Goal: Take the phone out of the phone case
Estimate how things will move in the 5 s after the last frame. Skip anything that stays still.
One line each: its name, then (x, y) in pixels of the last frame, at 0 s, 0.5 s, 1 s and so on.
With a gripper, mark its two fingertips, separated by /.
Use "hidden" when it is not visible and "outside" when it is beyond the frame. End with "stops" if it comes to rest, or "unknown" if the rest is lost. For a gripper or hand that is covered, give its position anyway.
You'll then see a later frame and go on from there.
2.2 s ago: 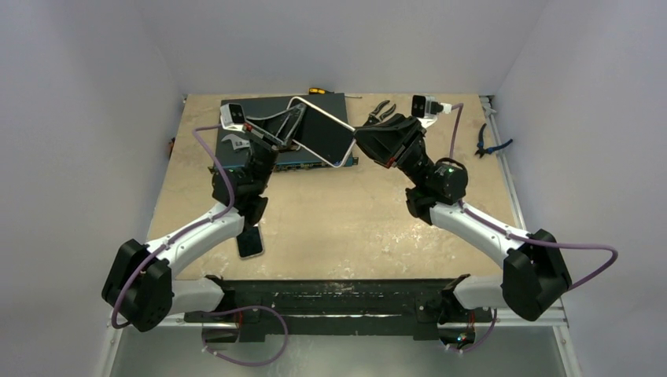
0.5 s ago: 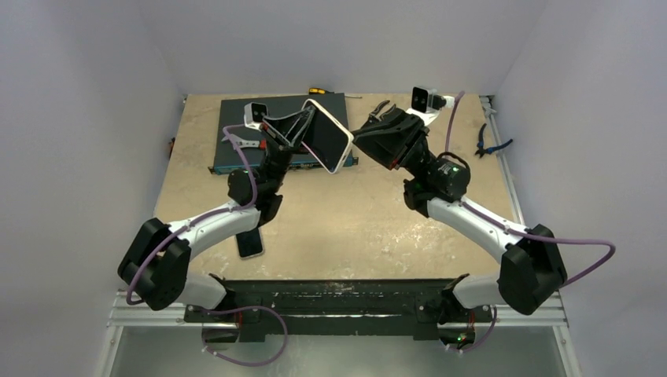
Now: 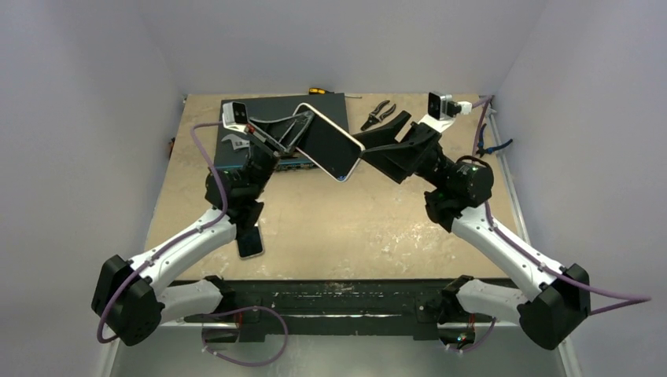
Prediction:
blue phone with black screen: (328, 142) (330, 149) (328, 146) (326, 149) (335, 147) (336, 149) (332, 140) (329, 130) (330, 126) stops
whitish phone case: (328, 142) (330, 149) (328, 146) (326, 149) (335, 147) (336, 149) (332, 140) (329, 130) (330, 126) stops
robot's left gripper: (318, 113)/(316, 113) (321, 120)/(321, 120) (318, 117)/(318, 117) (317, 125)/(317, 124) (315, 128)/(315, 127) (325, 132)/(326, 132) (324, 132)/(325, 132) (312, 115)/(312, 114) stops
robot's right gripper: (362, 153)/(348, 138) (352, 157)/(356, 146) (340, 157)/(340, 155) (339, 153)/(338, 153) (351, 149)/(350, 149) (350, 150)/(349, 150) (350, 149)/(348, 149) (363, 163)/(363, 149) (354, 157)/(355, 148) (351, 154)/(351, 146) (347, 154)/(347, 150)

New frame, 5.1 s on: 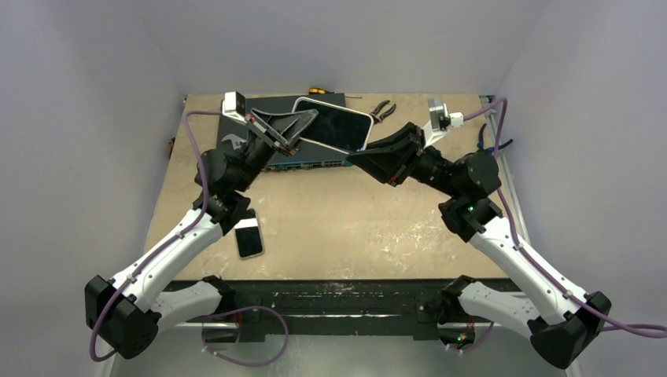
blue phone with black screen: (332, 125) (338, 127) (343, 125) (346, 126) (340, 132) (327, 136) (322, 135) (321, 134) (318, 134) stops
whitish phone case: (332, 125) (338, 127) (343, 125) (346, 126) (340, 132) (327, 136) (322, 135) (321, 134) (318, 134) stops
robot's left gripper: (319, 112)/(318, 111) (327, 116)/(326, 115) (336, 117)/(335, 115) (340, 119)/(339, 117) (319, 118)/(318, 117) (311, 122)/(311, 121) (307, 121)/(307, 120) stops
robot's right gripper: (348, 155)/(349, 150) (350, 156)/(351, 151) (351, 155)/(352, 150) (354, 157)/(356, 151) (367, 166)/(376, 144) (368, 140)/(384, 130) (362, 146)/(375, 141) (357, 147)/(366, 144) (357, 149)/(364, 147) (355, 146)/(361, 145) (352, 143)/(358, 143)

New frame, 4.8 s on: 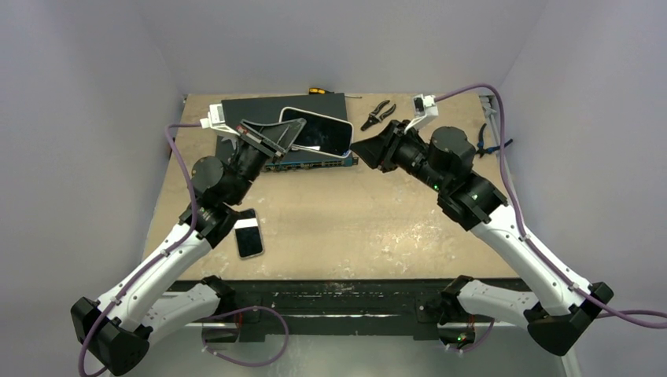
robot's left gripper: (303, 120)/(303, 119) (301, 119)/(302, 119) (301, 119)/(302, 118) (299, 119)/(300, 118) (298, 119)/(299, 118) (297, 120)/(297, 119) (303, 115)/(303, 114) (309, 116)/(308, 115) (307, 113)/(307, 113) (304, 112)/(304, 111) (314, 127)/(315, 123)
robot's right gripper: (353, 144)/(359, 143) (349, 142)/(355, 142) (347, 141)/(355, 141) (341, 140)/(349, 140) (338, 140)/(347, 141) (338, 141)/(344, 141) (339, 142)/(341, 141) (338, 146)/(339, 145) (335, 142)/(335, 141) (330, 139)/(330, 139) (329, 147)/(329, 147)

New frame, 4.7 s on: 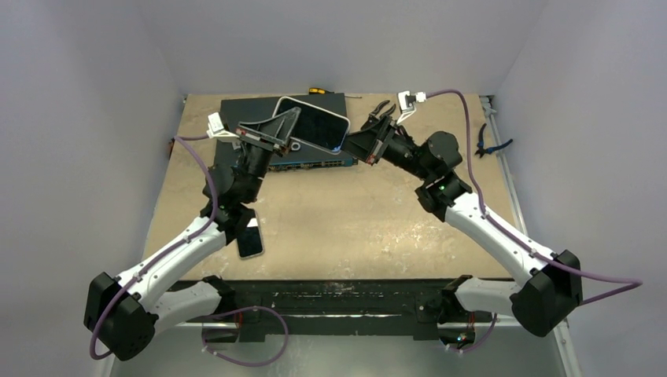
blue phone with black screen: (311, 125) (310, 136) (312, 138) (313, 141) (316, 143) (315, 142) (318, 143) (325, 147) (329, 149) stops
whitish phone case: (311, 125) (310, 136) (312, 138) (313, 141) (316, 143) (315, 142) (318, 143) (325, 147) (329, 149) stops
robot's left gripper: (304, 113)/(304, 112) (314, 131)/(316, 127) (303, 132)/(312, 127) (299, 135)/(311, 131) (289, 133)/(304, 128) (273, 124)/(292, 120) (238, 100)/(270, 98) (280, 101)/(314, 117) (326, 141)/(348, 166) (334, 148)/(349, 170) (337, 149)/(345, 162)
robot's right gripper: (330, 140)/(331, 140) (329, 150)/(329, 149) (335, 150)/(335, 149) (336, 153)/(336, 153) (338, 153)/(338, 153) (339, 153)/(339, 153) (342, 152)/(342, 152) (346, 158)/(347, 158) stops

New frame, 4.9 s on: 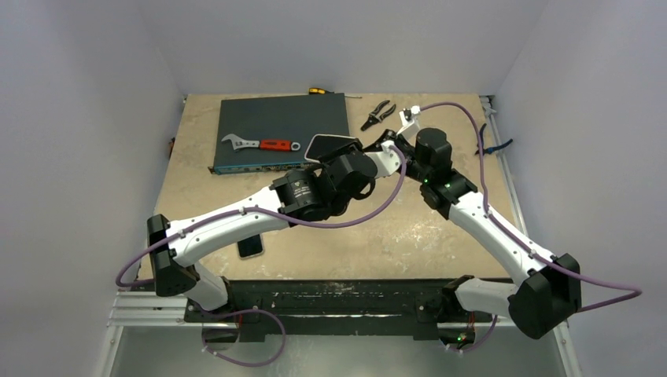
blue phone with black screen: (332, 149) (335, 146) (340, 146) (337, 142) (333, 138) (330, 133) (326, 142) (330, 195) (330, 194) (332, 203) (334, 213)
whitish phone case: (332, 149) (335, 146) (340, 146) (337, 143) (335, 142) hidden (389, 140) (445, 150) (440, 142) stops
robot's left gripper: (336, 149)/(345, 162) (343, 149)/(348, 157) (349, 151)/(349, 153) (348, 149)/(349, 149) (339, 139)/(339, 140) (329, 132)/(330, 132) (322, 142)/(322, 143) (330, 194)/(331, 195) (330, 194)/(331, 195) (332, 195)/(332, 195) (336, 217)/(336, 217)
robot's right gripper: (348, 157)/(349, 157) (349, 156)/(350, 156) (352, 154)/(353, 154) (354, 153)/(354, 153) (353, 149)/(354, 149) (362, 147)/(363, 147) (401, 149)/(402, 149) (445, 156)/(446, 156) (440, 146)/(441, 150) (435, 138)/(445, 162) (412, 152)/(427, 173)

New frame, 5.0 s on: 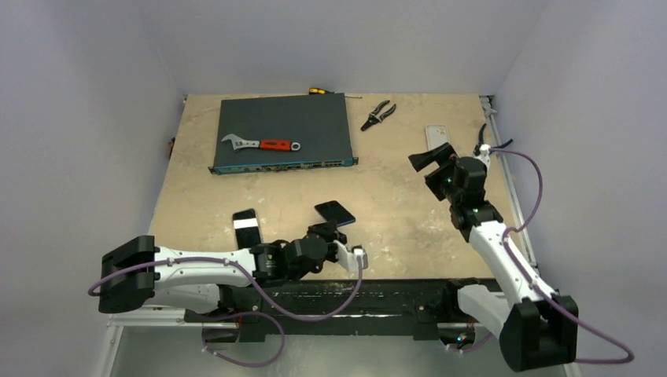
black phone with pale rim: (248, 233) (248, 233) (248, 233) (248, 233) (248, 233) (248, 233) (248, 233) (249, 233) (255, 236) (266, 243) (266, 243)
robot's left gripper: (335, 220)/(335, 221) (339, 230)/(339, 231) (338, 222)/(338, 223) (332, 214)/(334, 229) (328, 208)/(339, 236) (259, 177)/(291, 178) (214, 206)/(241, 189) (228, 234)/(237, 225) (243, 229)/(250, 219) (244, 229)/(254, 216) (240, 235)/(249, 225)
robot's right gripper: (412, 156)/(427, 176) (406, 170)/(423, 186) (405, 171)/(422, 186) (404, 171)/(421, 186) (401, 172)/(419, 187) (394, 176)/(413, 189) (339, 204)/(363, 205) (313, 217)/(334, 213) (312, 214)/(335, 210) (295, 229)/(319, 225) (282, 236)/(295, 237)

